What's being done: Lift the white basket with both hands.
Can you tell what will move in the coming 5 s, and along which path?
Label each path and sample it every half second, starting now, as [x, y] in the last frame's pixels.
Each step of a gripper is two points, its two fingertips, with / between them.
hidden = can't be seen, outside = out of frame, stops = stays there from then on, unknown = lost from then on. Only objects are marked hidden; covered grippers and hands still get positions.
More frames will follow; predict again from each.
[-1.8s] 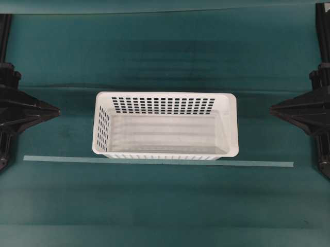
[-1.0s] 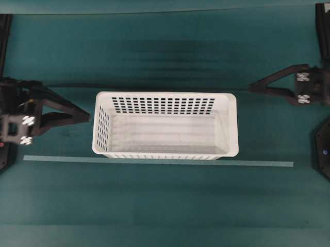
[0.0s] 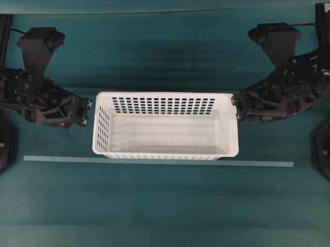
white perforated plastic basket: [165, 125] [165, 125] [165, 125] [165, 125] [165, 125] [165, 126] [164, 126] [166, 120] [169, 103] [174, 85] [176, 73]
robot's left gripper: [90, 118]/[91, 118] [78, 118]/[105, 123] [84, 121]/[113, 126] [99, 128]/[129, 133] [99, 132]/[129, 135] [108, 135]/[118, 136] [111, 135]/[116, 136] [114, 130]/[119, 131] [106, 113]/[111, 113] [103, 95]/[109, 94] [100, 75]/[105, 74]
robot's right gripper: [247, 117]/[249, 117] [230, 121]/[250, 118] [216, 126]/[249, 126] [206, 130]/[237, 134] [204, 130]/[235, 134] [213, 131]/[224, 133] [214, 132]/[221, 133] [217, 127]/[225, 128] [225, 114]/[234, 115] [234, 97]/[243, 98] [245, 79]/[254, 81]

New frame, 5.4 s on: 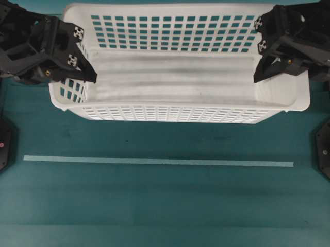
white perforated plastic basket: [178, 63] [178, 63] [175, 77] [169, 102] [165, 111] [166, 120] [167, 125] [167, 127] stops
robot's left gripper: [97, 69]/[102, 68] [96, 66]/[101, 65] [98, 82]/[103, 82] [105, 108]/[110, 108] [107, 118]/[112, 119] [111, 126]/[116, 127] [115, 131]/[118, 132] stops
robot's right gripper: [246, 75]/[256, 78] [247, 73]/[256, 75] [241, 90]/[250, 92] [227, 116]/[235, 116] [218, 124]/[226, 125] [217, 131]/[224, 131] [213, 135]/[220, 135] [213, 137]/[220, 137] [212, 135]/[219, 135] [211, 136]/[218, 136] [202, 136]/[225, 136]

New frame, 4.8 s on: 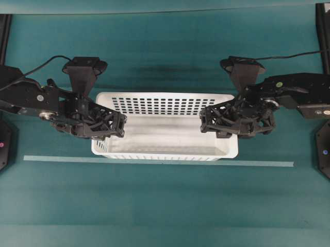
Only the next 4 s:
robot's left gripper: [116, 131]/[118, 132] [110, 130]/[135, 132] [109, 126]/[138, 129] [106, 123]/[134, 125] [99, 120]/[126, 123] [81, 109]/[104, 116] [64, 73]/[62, 96] [38, 71]/[23, 105] [21, 67]/[4, 116]
robot's right gripper: [211, 136]/[221, 136] [198, 135]/[228, 135] [202, 133]/[232, 132] [206, 126]/[236, 127] [214, 125]/[245, 125] [209, 111]/[239, 109] [197, 116]/[212, 97] [263, 112]/[250, 73] [328, 131]/[312, 69]

